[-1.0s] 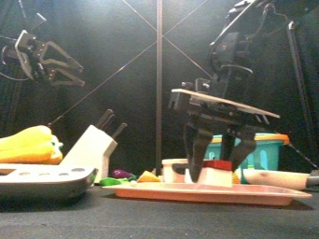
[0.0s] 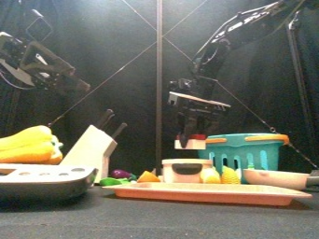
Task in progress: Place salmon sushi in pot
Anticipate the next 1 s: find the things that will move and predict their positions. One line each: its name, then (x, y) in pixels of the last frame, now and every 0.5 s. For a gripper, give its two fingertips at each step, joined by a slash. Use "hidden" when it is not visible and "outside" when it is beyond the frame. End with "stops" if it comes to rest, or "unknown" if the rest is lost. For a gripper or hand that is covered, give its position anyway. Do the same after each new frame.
red and white salmon sushi: (190, 142) (190, 156) hidden
right gripper: (183, 148)/(200, 146) (181, 160)/(198, 158) (184, 169)/(201, 167)

